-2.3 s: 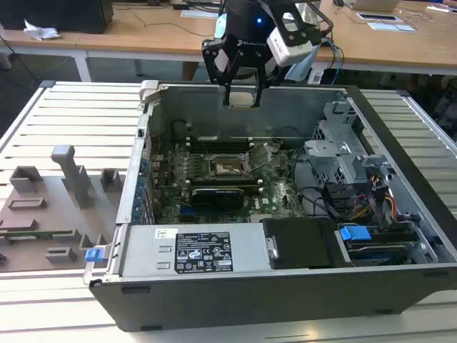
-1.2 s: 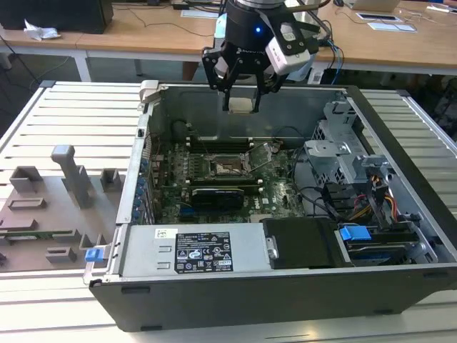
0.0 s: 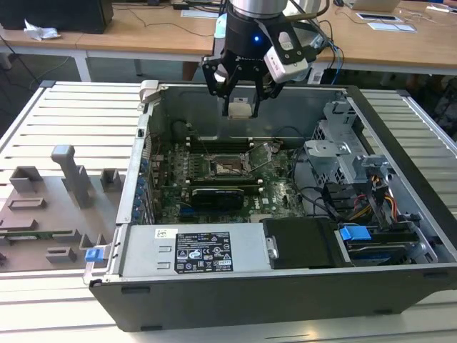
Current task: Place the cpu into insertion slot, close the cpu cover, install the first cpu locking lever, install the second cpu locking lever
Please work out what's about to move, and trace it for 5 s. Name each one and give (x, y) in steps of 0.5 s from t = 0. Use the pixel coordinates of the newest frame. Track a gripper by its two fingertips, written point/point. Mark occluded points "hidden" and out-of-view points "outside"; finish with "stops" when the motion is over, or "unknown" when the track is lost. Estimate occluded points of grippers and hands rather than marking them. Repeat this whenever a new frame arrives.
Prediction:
silver CPU chip: (240, 111) (240, 113) (239, 115) (239, 117) (239, 121) (239, 124) (239, 128) (238, 133) (238, 138) (237, 142) (237, 147)
gripper: (252, 116)/(227, 115) (251, 117)/(227, 117) (251, 119)/(227, 118) (251, 123)/(227, 122) (250, 127)/(227, 126) (251, 129)/(227, 128) (250, 132)/(227, 132) (249, 137)/(227, 137) (248, 142)/(226, 143) (248, 146)/(226, 146) (247, 152)/(225, 152)

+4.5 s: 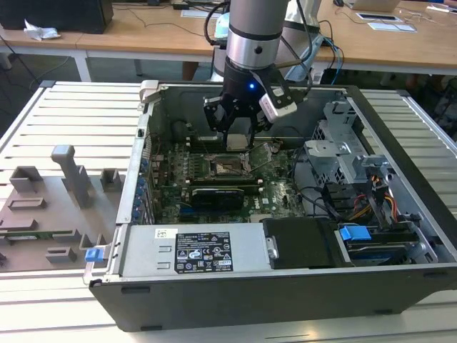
gripper: (248, 146)/(226, 146) (247, 152)/(225, 152) (247, 153)/(225, 153) (247, 153)/(225, 153) (247, 153)/(225, 153) (247, 154)/(226, 152) stops

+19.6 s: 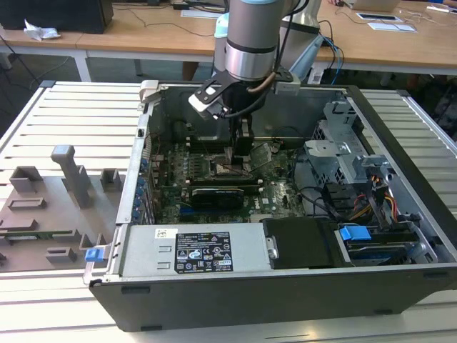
silver CPU chip: (236, 155) (235, 154) (234, 154) (233, 153) (232, 154) (231, 155) (231, 156) (231, 157) (229, 159) (228, 161) (228, 163)
gripper: (237, 164)/(234, 150) (236, 161)/(234, 147) (235, 163)/(233, 149) (233, 162)/(231, 148) (232, 162)/(230, 148) (231, 163)/(230, 149) (231, 165)/(230, 151) (231, 166)/(229, 152) (230, 167)/(228, 153) (227, 169)/(226, 155) (227, 171)/(226, 157)

